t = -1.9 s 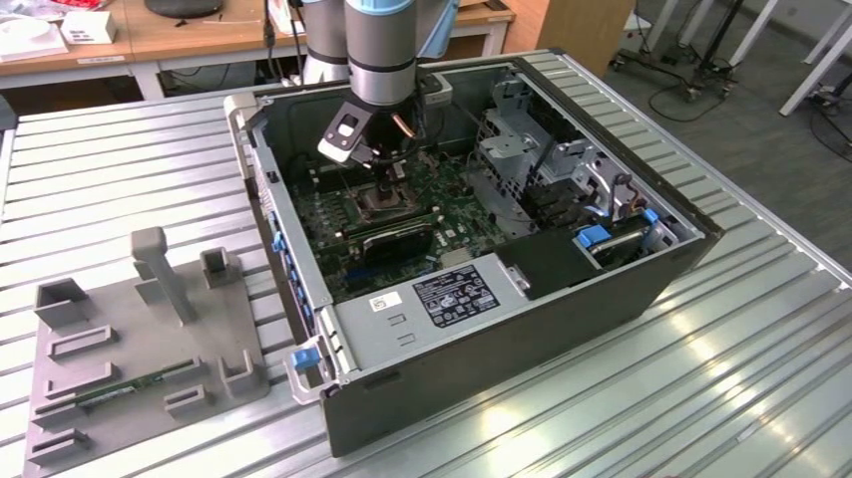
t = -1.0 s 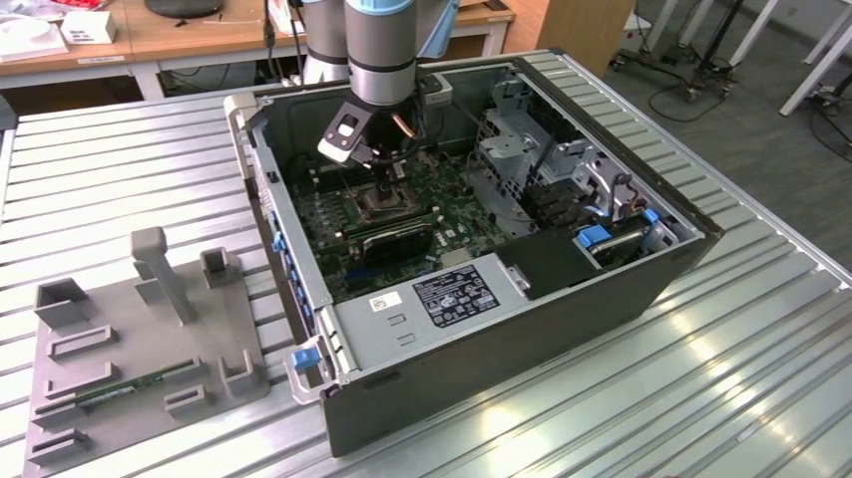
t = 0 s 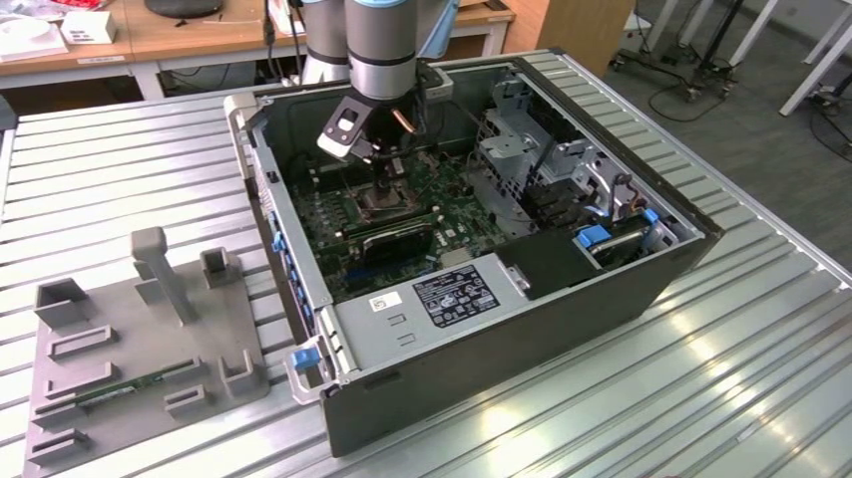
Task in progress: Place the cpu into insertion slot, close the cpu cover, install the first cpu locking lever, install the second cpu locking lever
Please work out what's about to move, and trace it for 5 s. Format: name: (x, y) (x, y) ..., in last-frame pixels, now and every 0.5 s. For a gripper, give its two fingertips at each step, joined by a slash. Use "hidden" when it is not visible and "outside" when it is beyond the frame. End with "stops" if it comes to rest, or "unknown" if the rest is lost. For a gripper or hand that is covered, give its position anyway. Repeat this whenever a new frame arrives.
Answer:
gripper: (386, 196)/(386, 195) (386, 191)/(386, 191) (386, 184)/(386, 184) stops

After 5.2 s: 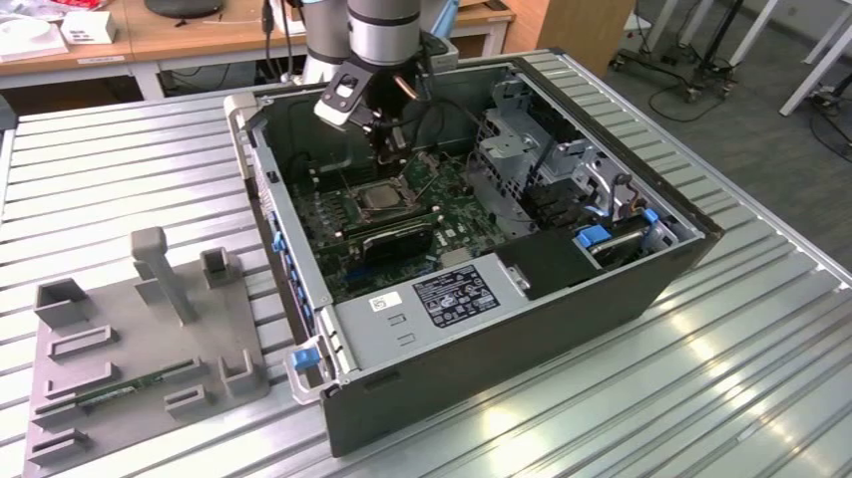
gripper: (386, 176)/(385, 176) (386, 168)/(386, 167) (386, 162)/(386, 162) (389, 162)/(389, 161) (397, 160)/(397, 160) (405, 158)/(404, 158) (411, 156)/(411, 156) (420, 155)/(419, 154) (429, 152)/(429, 152) (439, 150)/(439, 150) (446, 149)/(446, 149)

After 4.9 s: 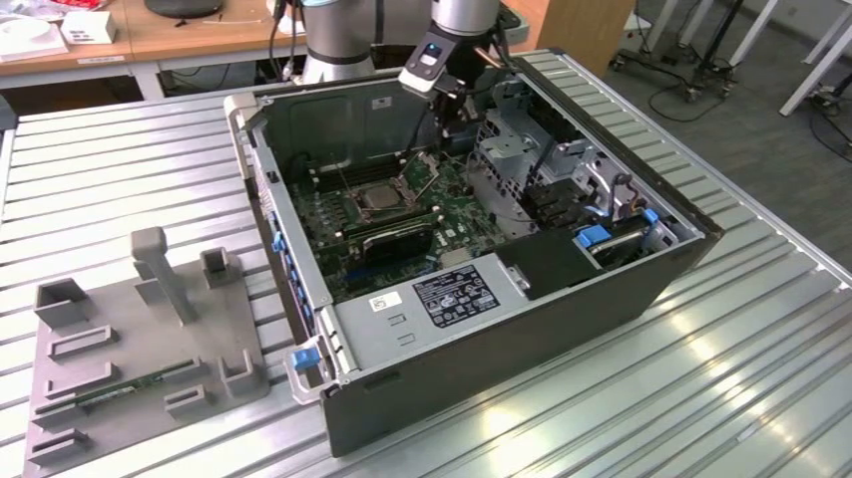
metal CPU socket cover: (419, 177) (419, 177) (419, 177) (419, 177) (418, 176) (416, 175) (414, 174) (406, 180) (397, 187) (389, 193) (381, 199)
gripper: (445, 149)/(445, 149) (448, 152)/(448, 152) (447, 157)/(447, 157) (447, 160)/(446, 159) (443, 161)/(443, 161) (436, 163)/(436, 163) (430, 164)/(430, 164) (423, 167)/(423, 167) (413, 170)/(413, 170) (406, 172)/(406, 171) (406, 172)/(406, 171)

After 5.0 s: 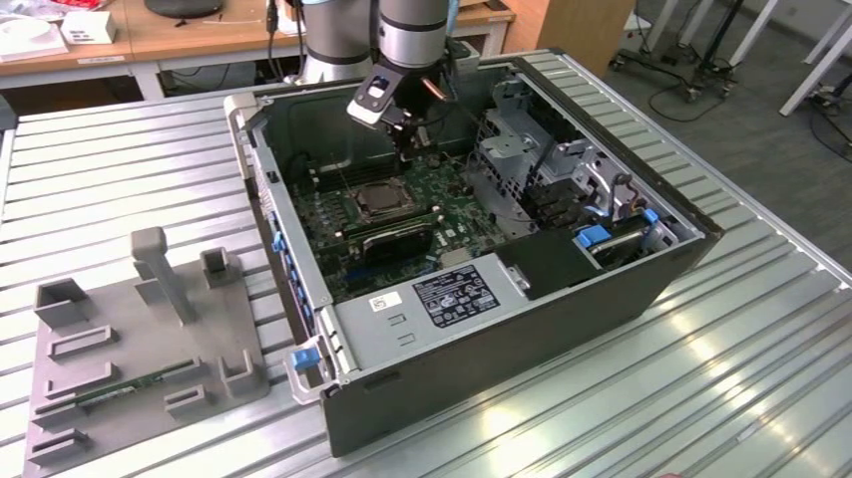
gripper: (406, 172)/(406, 171) (403, 173)/(403, 172) (394, 176)/(394, 176) (386, 180)/(386, 180) stops

